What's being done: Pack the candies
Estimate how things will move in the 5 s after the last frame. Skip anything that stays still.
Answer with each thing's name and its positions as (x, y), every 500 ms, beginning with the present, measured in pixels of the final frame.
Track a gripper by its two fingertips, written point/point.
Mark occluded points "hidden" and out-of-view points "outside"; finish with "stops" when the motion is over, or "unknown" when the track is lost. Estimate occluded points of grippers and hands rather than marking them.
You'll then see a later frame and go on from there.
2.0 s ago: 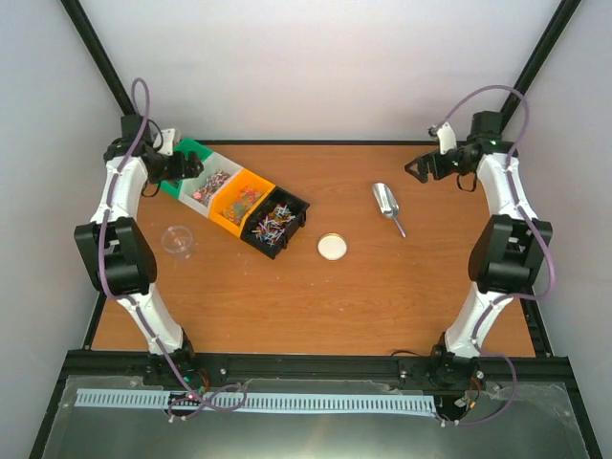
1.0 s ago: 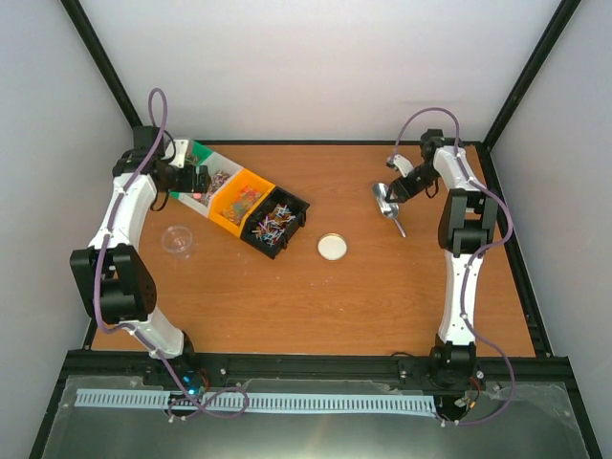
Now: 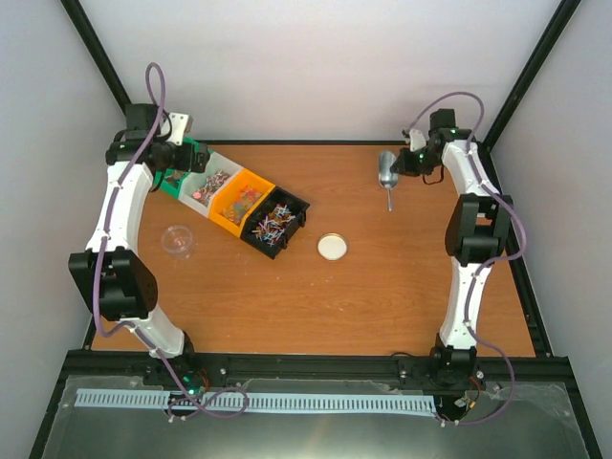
metal scoop: (388, 175) (401, 143) (389, 173) (384, 186) (383, 188) (383, 188) (383, 189) (383, 190) (382, 192) (382, 193) (377, 191)
robot's left gripper: (176, 150)/(210, 157) (255, 136)/(283, 159) (346, 177)/(362, 206) (369, 185)/(379, 202) (370, 188)/(375, 197) (369, 187)/(375, 198) (370, 187)/(376, 198) (370, 184)/(377, 196) (369, 185)/(377, 198) (371, 190)/(376, 199) (368, 194)/(369, 196)
robot's right gripper: (391, 171)/(391, 171) (410, 142)/(410, 142) (400, 177)/(400, 177) (396, 186)/(396, 187) (394, 188)/(394, 189) (394, 189)/(394, 190) (394, 190)/(394, 190) (392, 191)/(393, 192) (392, 193)/(393, 194) (392, 195)/(393, 195) (388, 186)/(397, 201)

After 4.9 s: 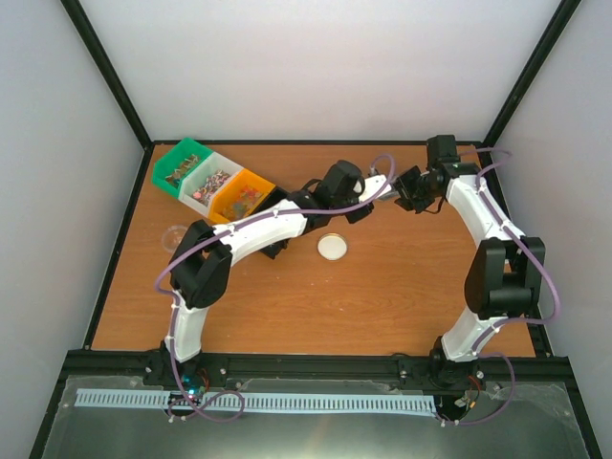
metal scoop: (382, 194) (343, 168) (272, 160) (230, 163) (224, 170) (223, 172) (230, 187) (251, 216) (276, 243) (292, 258) (297, 258)
row of four coloured candy bins: (230, 197) (230, 197) (230, 197) (230, 197) (230, 197) (240, 202) (264, 213) (289, 222) (297, 219) stops
round white jar lid: (332, 247) (332, 247) (332, 247) (332, 247) (332, 247) (332, 247) (350, 259) (372, 274) (376, 277) stops
robot's left gripper: (371, 193)/(372, 195) (326, 170)/(328, 171) (258, 166)/(260, 167) (218, 171)/(220, 172) (214, 179)/(215, 179) (210, 180)/(212, 181) (220, 193)/(222, 194) (240, 230)/(241, 231) (269, 254)/(269, 256) (288, 255)/(288, 257) (295, 253)/(296, 255)
robot's right gripper: (390, 190)/(395, 200) (385, 153)/(407, 174) (344, 147)/(365, 142) (288, 196)/(301, 182) (280, 204)/(288, 192) (292, 206)/(293, 204) (326, 225)/(328, 223) (348, 242)/(350, 241) (351, 247)/(353, 246) stops

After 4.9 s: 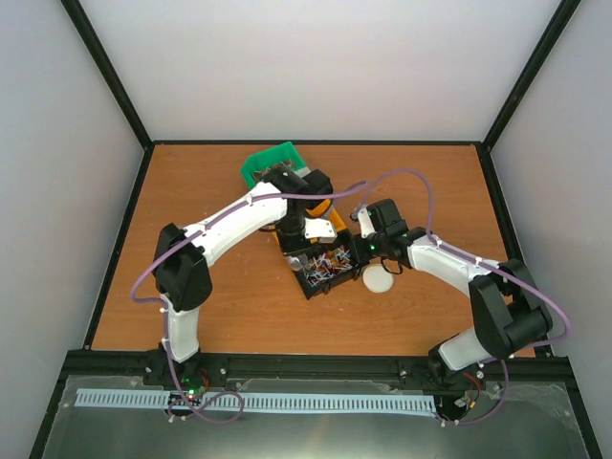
metal scoop: (296, 258) (301, 259) (309, 261) (314, 263) (312, 262) (307, 263) (301, 265) (294, 251) (253, 225) (209, 214) (182, 221)
robot's left gripper: (294, 254)/(294, 255) (296, 256)/(296, 258) (308, 260)/(308, 262) (312, 262)/(313, 264) (302, 262)/(303, 264) (296, 263)/(297, 265) (285, 267)/(286, 269) (282, 263)/(283, 265) (239, 233)/(240, 235) (188, 222)/(189, 222) (166, 232)/(167, 232)

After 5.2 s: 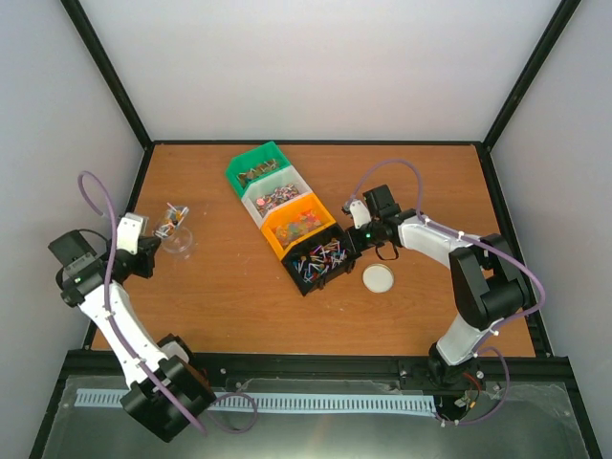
metal scoop: (168, 225) (165, 235) (163, 244) (160, 247) (157, 250) (160, 250) (160, 246) (169, 238) (202, 230) (249, 228) (270, 227)
robot's left gripper: (156, 239)/(158, 240) (155, 248)/(157, 249) (151, 255)/(153, 255) (149, 260)/(151, 260) (144, 257)/(146, 258) (148, 257)/(150, 258) (147, 253)/(148, 254) (150, 247)/(151, 248) (199, 236)/(200, 238) (246, 229)/(247, 231) (270, 222)/(271, 223)
robot's right gripper: (341, 243)/(343, 242) (341, 242)/(343, 242) (341, 242)/(343, 242) (341, 242)/(343, 242) (341, 242)/(343, 241) (341, 242)/(343, 242) (335, 247)/(346, 243) (330, 246)/(349, 237) (327, 226)/(343, 218) (322, 211)/(335, 206) (318, 214)/(328, 210)

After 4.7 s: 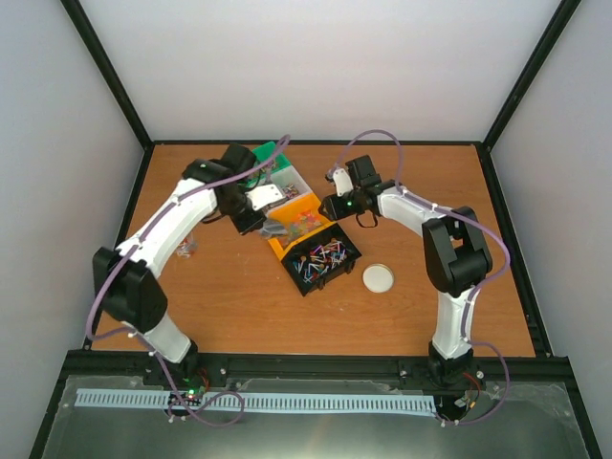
metal scoop: (269, 228) (271, 227) (285, 228) (295, 229) (298, 231) (295, 234) (281, 226) (242, 217) (196, 218) (177, 235) (172, 244)
row of four coloured candy bins: (292, 217) (292, 217) (292, 217) (293, 218) (295, 219) (298, 222) (299, 224) (299, 227) (300, 232) stops
round white jar lid: (378, 278) (378, 278) (378, 278) (378, 278) (378, 278) (379, 279) (382, 280) (384, 281) (387, 282) stops
robot's left gripper: (260, 225)/(261, 227) (269, 224)/(270, 226) (277, 226)/(278, 227) (292, 229)/(293, 231) (287, 238)/(288, 239) (281, 240)/(282, 241) (268, 231)/(269, 233) (230, 228)/(231, 229) (183, 230)/(185, 231) (166, 246)/(168, 247) (162, 253)/(164, 253)
robot's right gripper: (319, 211)/(331, 207) (318, 216)/(326, 213) (320, 215)/(321, 215) (320, 216)/(322, 215) (325, 217)/(327, 216) (327, 219)/(329, 218) (329, 221)/(330, 220) (329, 222)/(330, 221) (330, 227)/(331, 226) stops

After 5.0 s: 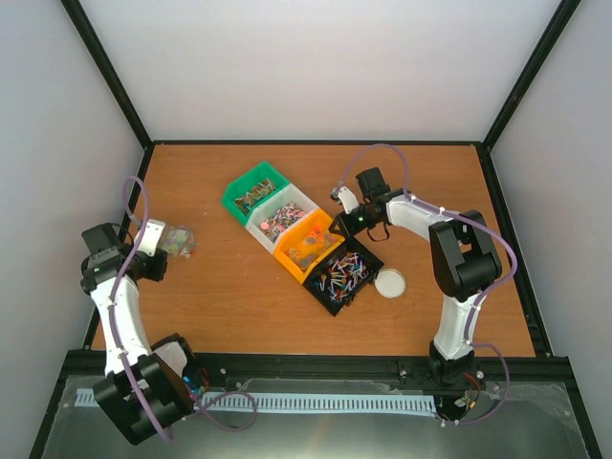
metal scoop: (172, 244) (169, 245) (167, 247) (166, 250) (170, 249) (204, 242) (243, 239) (256, 236) (260, 238) (271, 240) (282, 237)
row of four coloured candy bins: (301, 236) (301, 236) (301, 236) (301, 237) (303, 240) (304, 246) (306, 253) stops
robot's left gripper: (162, 253)/(164, 253) (157, 254)/(159, 255) (155, 254)/(157, 255) (154, 256)/(156, 257) (155, 254)/(156, 256) (188, 248)/(189, 250) (238, 245)/(239, 247) (253, 234)/(254, 235) (258, 236)/(259, 238) (263, 239)/(264, 240) (276, 237)/(277, 238)
robot's right gripper: (330, 231)/(332, 230) (330, 231)/(332, 230) (330, 231)/(331, 230) (330, 232)/(332, 231) (331, 234)/(333, 233) (334, 240)/(335, 239) (334, 256)/(342, 251) (325, 233)/(338, 226) (323, 242)/(332, 236) (328, 248)/(332, 246) (331, 247)/(332, 246)

